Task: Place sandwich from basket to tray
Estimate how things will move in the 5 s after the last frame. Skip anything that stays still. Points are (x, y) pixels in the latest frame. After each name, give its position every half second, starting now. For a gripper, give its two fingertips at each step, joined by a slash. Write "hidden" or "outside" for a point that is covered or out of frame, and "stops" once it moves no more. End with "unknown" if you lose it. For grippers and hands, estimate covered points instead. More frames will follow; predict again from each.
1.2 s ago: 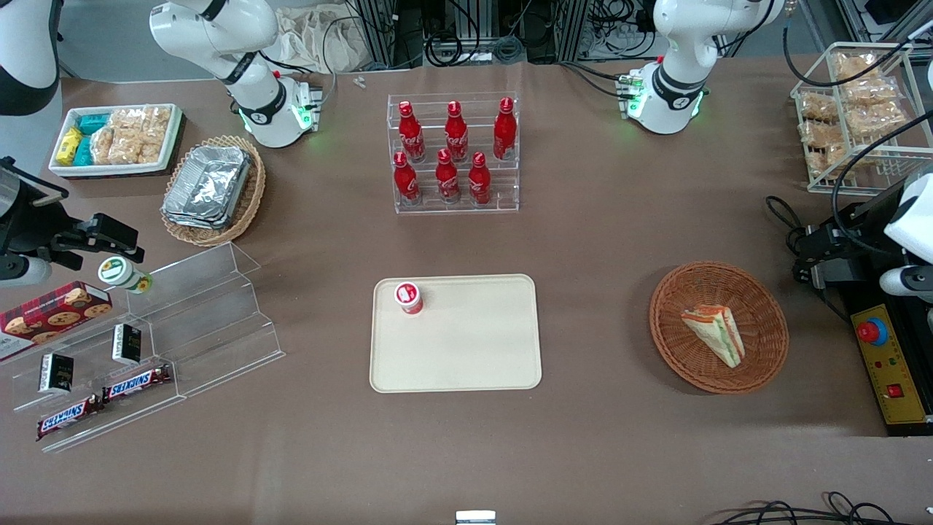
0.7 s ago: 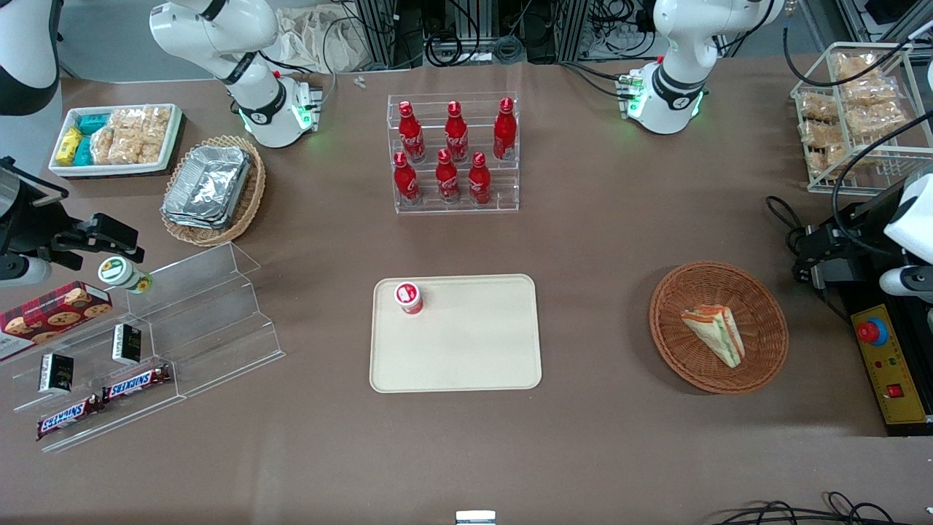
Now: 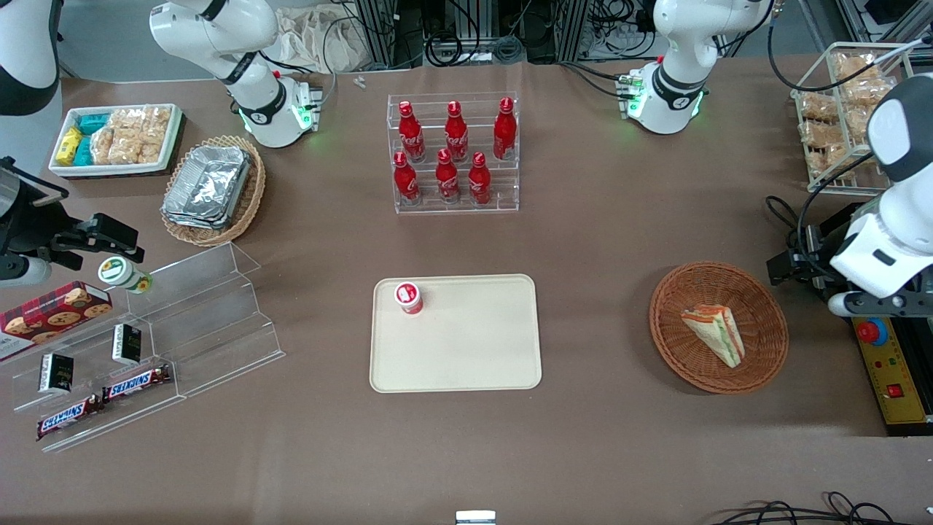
wrapped triangular sandwich: (716, 334) (716, 334) (716, 334) (716, 334) (716, 334) (716, 335) (726, 327) (748, 297) (739, 274) (657, 276) (568, 301)
gripper: (773, 282)/(829, 282) (748, 292)/(798, 291) (722, 312)/(764, 304) (714, 329)/(749, 311) (707, 335)/(739, 315) (705, 336)/(728, 320) (720, 335)/(727, 330) (759, 290)/(767, 285) (743, 272)/(752, 270) (652, 254)/(661, 254) (550, 284)/(557, 284)

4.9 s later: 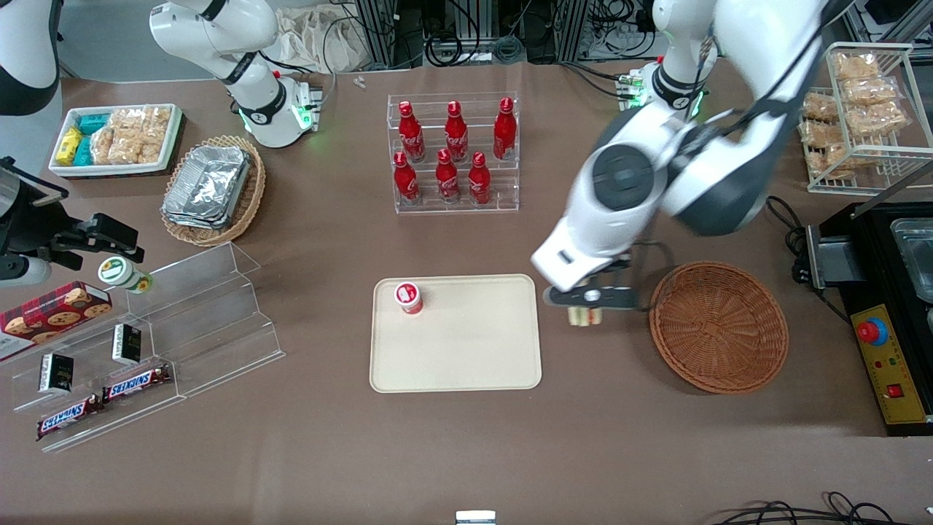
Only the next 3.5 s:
wrapped triangular sandwich: (585, 295) (526, 318) (512, 326) stops
gripper: (575, 275)/(583, 275) (516, 302)/(524, 303) (506, 319)/(512, 320) (498, 320)/(528, 322) (536, 292)/(582, 295) (642, 270)/(697, 276) (723, 253)/(784, 259) (772, 255)/(832, 255)

